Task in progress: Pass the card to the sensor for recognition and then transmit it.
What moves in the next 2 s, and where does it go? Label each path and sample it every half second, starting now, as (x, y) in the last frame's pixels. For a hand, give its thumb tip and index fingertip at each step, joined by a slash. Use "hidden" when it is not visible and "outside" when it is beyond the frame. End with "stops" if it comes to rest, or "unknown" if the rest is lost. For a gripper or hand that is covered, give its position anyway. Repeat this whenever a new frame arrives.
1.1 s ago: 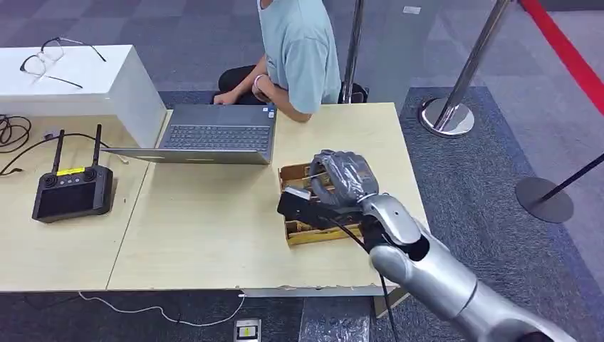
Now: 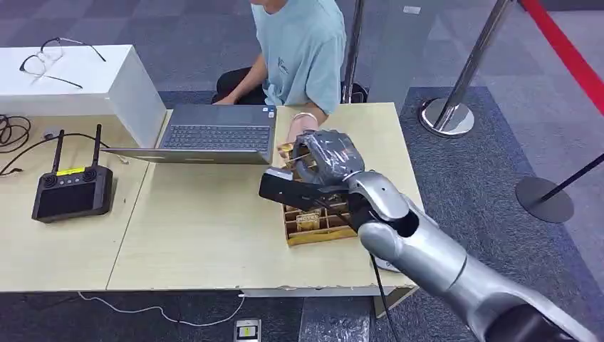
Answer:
small thin card: (299, 158) (295, 155) (277, 130) (249, 89) (222, 49)
silver robot hand: (300, 163)/(295, 154) (296, 160)/(292, 151) (297, 162)/(292, 141) (302, 168)/(293, 128) (307, 175)/(295, 115)
human hand on the left: (216, 102)/(212, 107) (215, 100)/(213, 105) (213, 94)/(212, 102) (209, 86)/(211, 96) (206, 78)/(209, 91)
human hand on the right: (288, 145)/(292, 159) (290, 150)/(292, 161) (276, 129)/(276, 137) (250, 92)/(249, 96) (225, 56)/(222, 55)

